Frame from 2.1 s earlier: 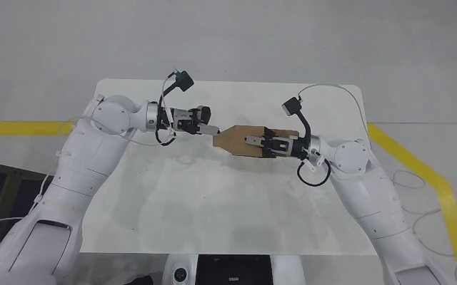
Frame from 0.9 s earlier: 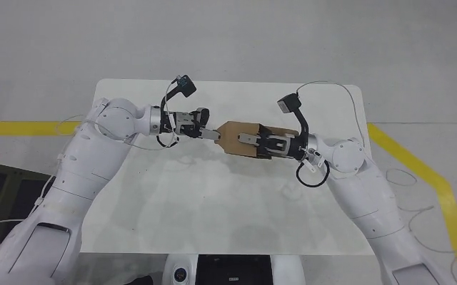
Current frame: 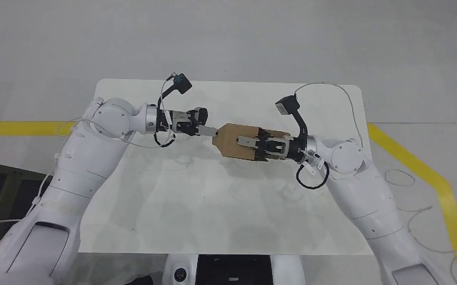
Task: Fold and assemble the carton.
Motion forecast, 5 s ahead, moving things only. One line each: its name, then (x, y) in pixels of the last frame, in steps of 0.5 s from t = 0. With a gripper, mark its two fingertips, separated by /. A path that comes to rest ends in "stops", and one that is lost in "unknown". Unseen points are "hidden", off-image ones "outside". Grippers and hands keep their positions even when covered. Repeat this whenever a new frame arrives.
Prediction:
brown cardboard carton: (250, 142) (251, 142) (244, 143) (254, 145) (239, 157) (236, 156) (239, 158) stops
robot's left gripper: (207, 116)/(216, 134) (211, 122)/(219, 140) (213, 123)/(221, 141) (204, 115)/(213, 134) (201, 110)/(208, 145) (191, 110)/(202, 148) (197, 120)/(204, 164) (210, 137)/(212, 184) (215, 137)/(220, 182) (211, 127)/(215, 170) (214, 131)/(215, 177)
robot's right gripper: (236, 140)/(236, 140) (232, 138)/(232, 138) (224, 141)/(224, 140) (235, 141)/(235, 141) (220, 155)/(221, 155) (215, 150)/(220, 152) (229, 148)/(240, 154) (248, 150)/(257, 151) (266, 149)/(272, 144) (258, 149)/(261, 147) (259, 148)/(259, 147)

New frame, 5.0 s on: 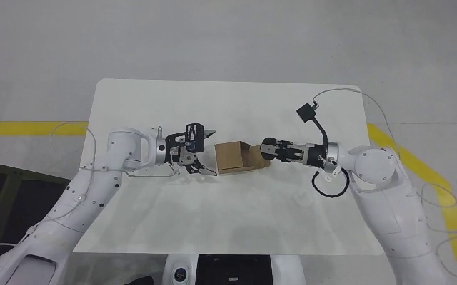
robot's left gripper: (214, 131)/(215, 177) (212, 131)/(219, 174) (216, 132)/(223, 174) (219, 133)/(223, 175) (219, 135)/(221, 176) (218, 134)/(221, 176) (219, 133)/(221, 176) (218, 132)/(221, 174) (217, 131)/(220, 173) (216, 129)/(220, 171) (209, 124)/(215, 167)
robot's right gripper: (259, 148)/(259, 147) (256, 171)/(256, 171) (251, 170)/(251, 170) (243, 166)/(243, 166) (236, 160)/(236, 160) (231, 156)/(231, 156) (247, 147)/(248, 147) (241, 147)/(241, 147) (241, 142)/(241, 142) (241, 143)/(241, 143) (255, 142)/(255, 142)

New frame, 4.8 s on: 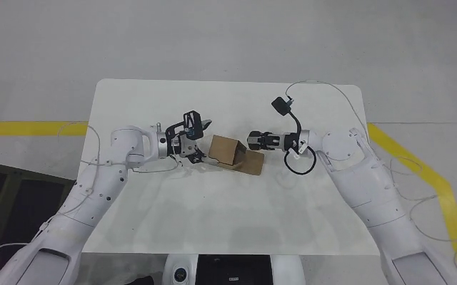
robot's left gripper: (210, 122)/(218, 165) (210, 127)/(214, 170) (214, 129)/(214, 172) (218, 131)/(218, 173) (218, 131)/(220, 172) (215, 127)/(219, 168) stops
robot's right gripper: (246, 140)/(246, 140) (254, 159)/(254, 159) (241, 162)/(241, 162) (230, 158)/(230, 158) (226, 157)/(226, 157) (244, 154)/(244, 154) (236, 157)/(236, 157) (227, 158)/(227, 158) (221, 156)/(221, 156) (245, 150)/(247, 150) (253, 163)/(258, 164)

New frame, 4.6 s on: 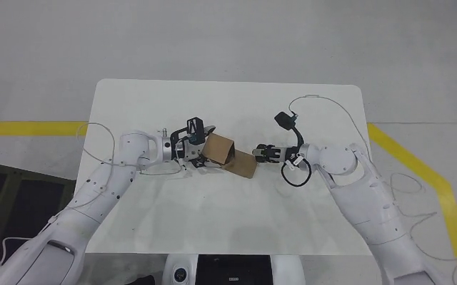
robot's right gripper: (251, 152)/(254, 152) (251, 163)/(257, 165) (239, 163)/(245, 165) (236, 159)/(243, 160) (229, 155)/(240, 156) (244, 152)/(255, 155) (245, 156)/(253, 159) (238, 156)/(245, 159) (233, 157)/(240, 160) (237, 151)/(242, 152) (254, 155)/(262, 158)

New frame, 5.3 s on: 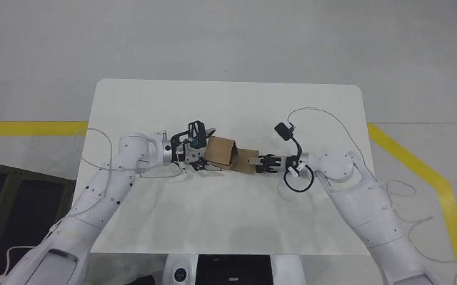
brown cardboard carton: (230, 155) (227, 155) (225, 154) (222, 153) (221, 153) stops
robot's left gripper: (214, 131)/(220, 172) (215, 131)/(220, 173) (215, 131)/(221, 173) (215, 132)/(221, 173) (215, 131)/(220, 172) (215, 130)/(220, 172) (215, 130)/(220, 172) (212, 127)/(218, 169) (187, 101)/(199, 142) (159, 72)/(178, 111) (148, 60)/(171, 98)
robot's right gripper: (248, 160)/(255, 164) (237, 154)/(243, 157) (235, 154)/(238, 157) (234, 154)/(237, 156) (234, 153)/(237, 154) (230, 154)/(233, 154) (223, 153)/(228, 154) (239, 146)/(245, 148) (257, 128)/(263, 130) (281, 94)/(294, 84) (295, 79)/(315, 66)

